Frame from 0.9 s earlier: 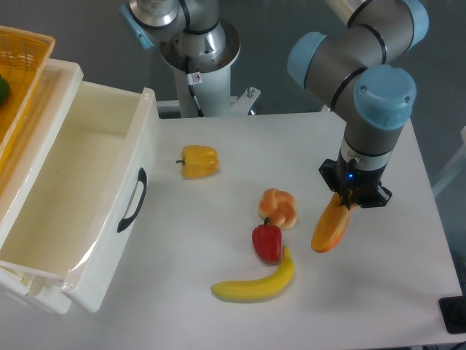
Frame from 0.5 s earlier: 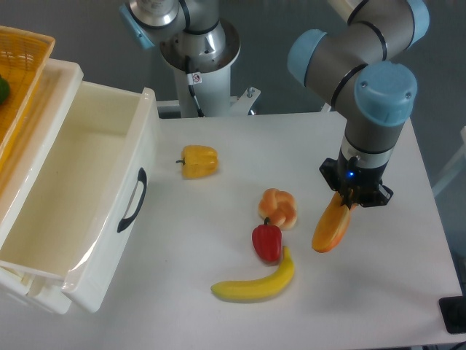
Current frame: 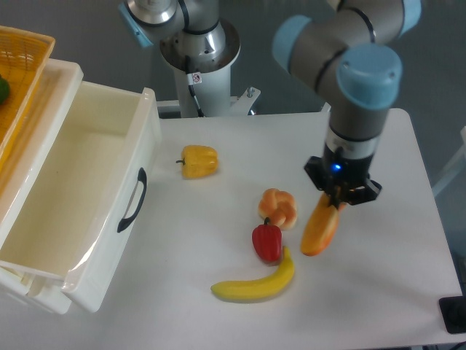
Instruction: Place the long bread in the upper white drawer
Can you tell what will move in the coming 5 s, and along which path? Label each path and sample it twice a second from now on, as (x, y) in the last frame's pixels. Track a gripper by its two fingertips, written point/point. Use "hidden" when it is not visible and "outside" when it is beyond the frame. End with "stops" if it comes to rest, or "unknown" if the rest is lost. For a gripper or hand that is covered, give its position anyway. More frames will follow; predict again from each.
long orange bread: (324, 219) (234, 202) (159, 172) (120, 165) (94, 172) (83, 196) (94, 210) (98, 212) stops
gripper: (339, 207)/(339, 207) (243, 189)/(243, 189) (171, 155)/(171, 155) (108, 144)/(108, 144) (103, 159)/(103, 159) (91, 179)/(78, 175) (110, 174)/(63, 159) (130, 163)/(80, 146) (192, 157)/(138, 145) (272, 188)/(226, 173) (319, 224)/(279, 205)

